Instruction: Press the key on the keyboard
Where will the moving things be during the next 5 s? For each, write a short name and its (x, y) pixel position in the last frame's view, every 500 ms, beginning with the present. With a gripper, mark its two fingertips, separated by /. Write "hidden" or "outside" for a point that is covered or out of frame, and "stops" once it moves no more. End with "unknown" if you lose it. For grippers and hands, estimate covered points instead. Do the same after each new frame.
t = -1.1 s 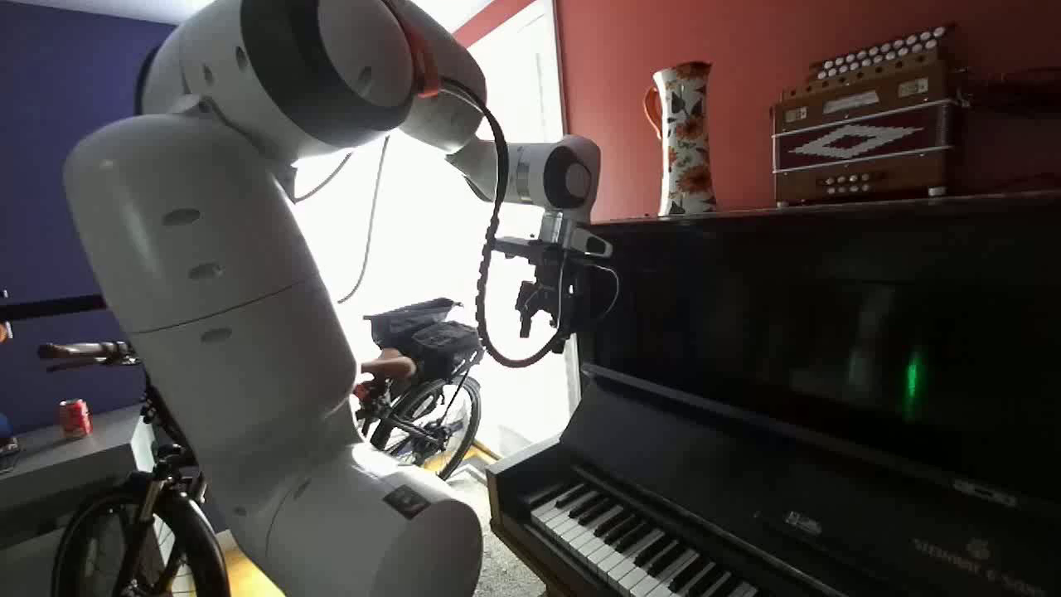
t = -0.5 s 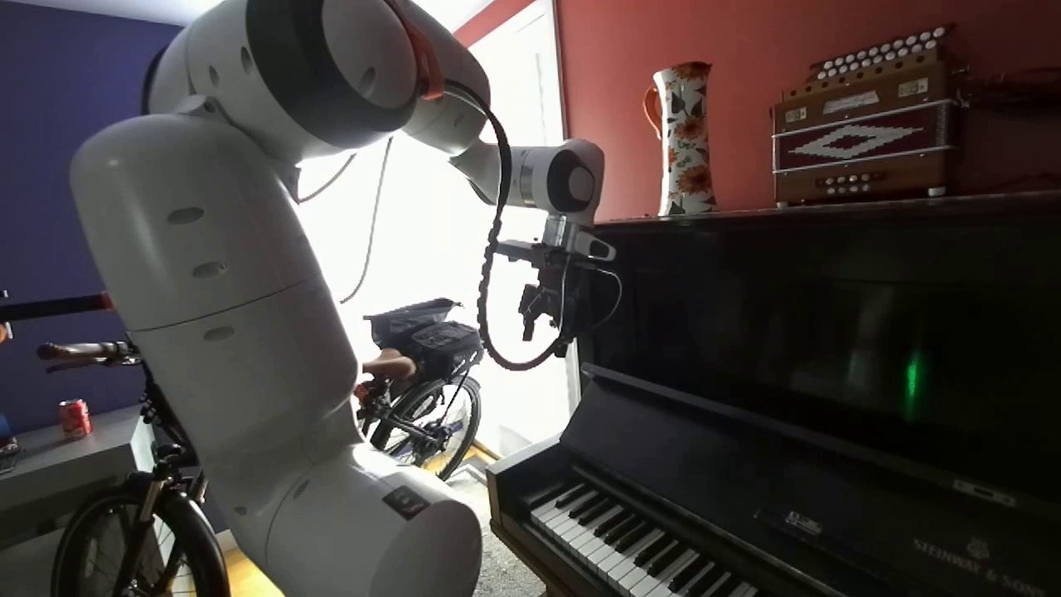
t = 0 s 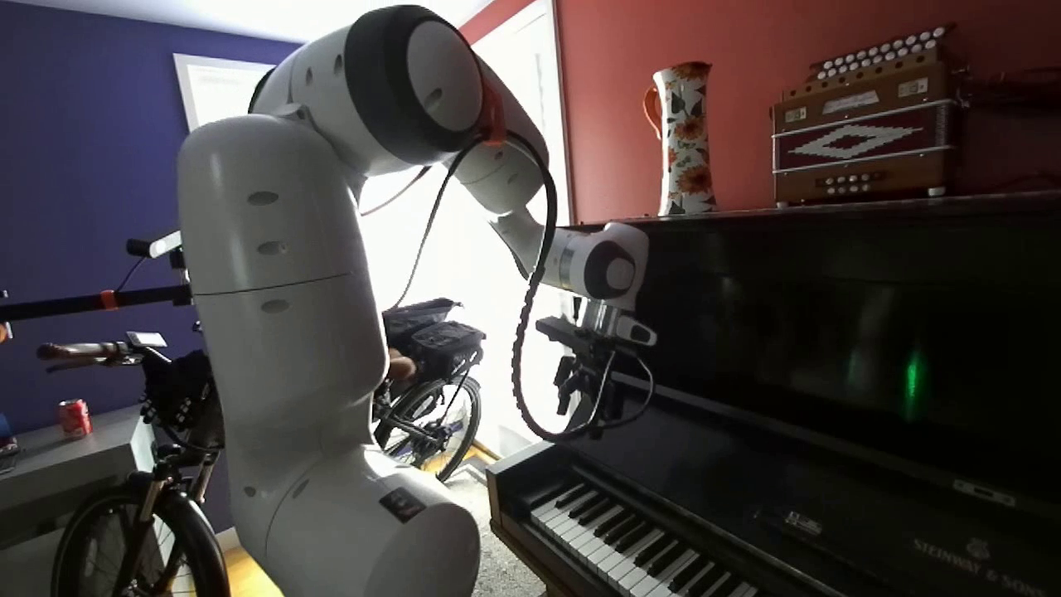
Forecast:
gripper: (596, 437)/(564, 415) (612, 515)/(574, 485) (612, 540)/(574, 507) (620, 549)/(584, 521) (617, 566)/(602, 555) (619, 574)/(619, 573) (628, 578)/(627, 577) (630, 580)/(630, 579) stops

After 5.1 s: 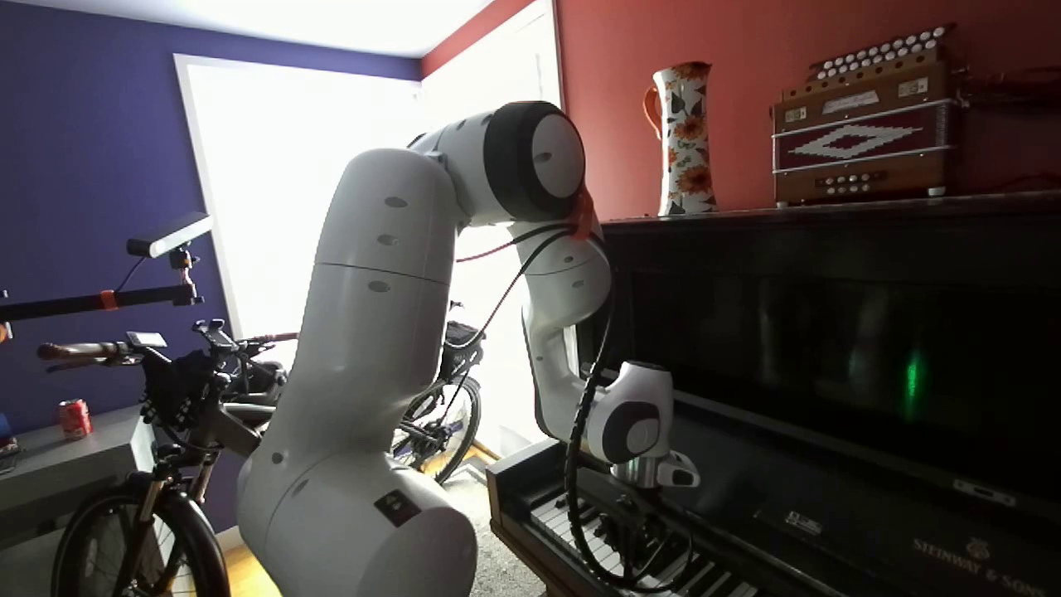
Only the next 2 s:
gripper: (632, 586)/(632, 585) (639, 580)/(639, 579) (643, 561)/(643, 560) (655, 552)/(633, 539) (664, 538)/(621, 514)

